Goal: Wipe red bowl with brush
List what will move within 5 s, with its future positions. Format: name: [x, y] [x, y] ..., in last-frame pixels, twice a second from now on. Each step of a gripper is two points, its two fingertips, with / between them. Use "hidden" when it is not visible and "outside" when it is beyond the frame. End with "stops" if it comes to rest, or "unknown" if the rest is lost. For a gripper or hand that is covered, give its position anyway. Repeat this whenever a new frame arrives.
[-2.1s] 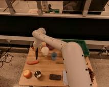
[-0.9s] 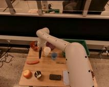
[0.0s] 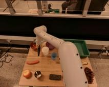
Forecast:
black-handled brush: [39, 47] [37, 47] [36, 48] [36, 49] [37, 51] [38, 52] [40, 51] [39, 50] [38, 49] [36, 48] [34, 48]
robot's right gripper: [40, 48]/[37, 48] [38, 48]/[35, 48] [37, 49]/[34, 49] [37, 50]/[34, 50] [37, 52]/[34, 52] [40, 52]/[36, 52] [41, 52]/[38, 52] [41, 50]/[38, 50] [39, 50]/[37, 49] [37, 49]/[34, 48] [35, 48]/[32, 48]

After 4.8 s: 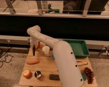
black-handled brush: [34, 47] [34, 49] [36, 51] [39, 51] [40, 51] [41, 52] [42, 54] [43, 55] [44, 57] [45, 59] [46, 61]
robot's right gripper: [35, 48]/[32, 48] [36, 49]/[32, 49] [38, 51]/[35, 51] [40, 51]/[37, 51] [41, 51]/[38, 51] [42, 52]/[38, 52] [43, 53]/[40, 53] [44, 55]/[41, 55] [46, 56]/[42, 56] [47, 58]/[44, 58] [48, 60]/[44, 60]

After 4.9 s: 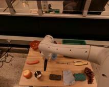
black-handled brush: [46, 61] [46, 62] [46, 62] [46, 63] stops
robot's right gripper: [48, 60]/[44, 59] [48, 61]/[45, 60] [48, 62]/[44, 61] [48, 62]/[45, 62] stops

